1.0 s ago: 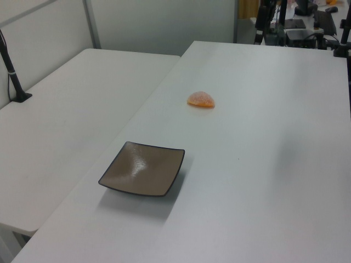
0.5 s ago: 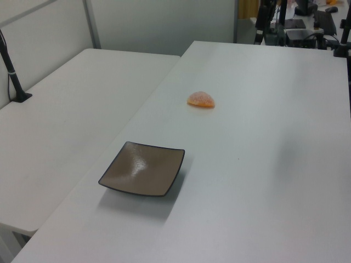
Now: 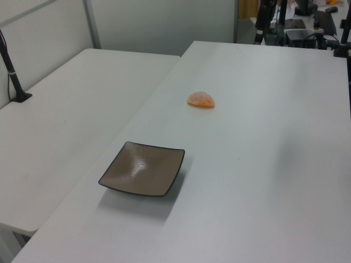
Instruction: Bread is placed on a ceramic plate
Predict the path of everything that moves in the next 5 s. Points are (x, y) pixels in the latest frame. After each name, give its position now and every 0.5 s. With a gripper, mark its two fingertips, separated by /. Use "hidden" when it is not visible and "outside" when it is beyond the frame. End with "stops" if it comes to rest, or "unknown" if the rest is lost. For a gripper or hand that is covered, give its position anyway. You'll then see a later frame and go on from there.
bread roll: (201, 100) (201, 100) (201, 100) (201, 100) (201, 100) (201, 100) (201, 100) (201, 100) (201, 99) (198, 84) (199, 69)
gripper: (264, 34)/(258, 42) (264, 35)/(258, 43) (251, 38)/(244, 47) (224, 40)/(215, 48) (208, 61)/(199, 71) (207, 78)/(199, 89) (206, 89)/(198, 101) (205, 95)/(198, 106) (203, 99)/(200, 105) (198, 89)/(196, 91) (202, 66)/(200, 69)

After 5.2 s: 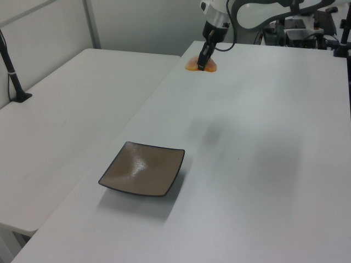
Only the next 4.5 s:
bread roll: (201, 64) (192, 85) (167, 122) (148, 150) (144, 159) (147, 166) stops
gripper: (202, 68)/(201, 70) (193, 88)/(191, 91) (168, 125)/(167, 129) (147, 153)/(146, 157) (145, 157)/(142, 166) (148, 140)/(141, 158) (174, 78)/(163, 92) (238, 39)/(224, 47) (282, 34)/(269, 43) (265, 42)/(261, 52)

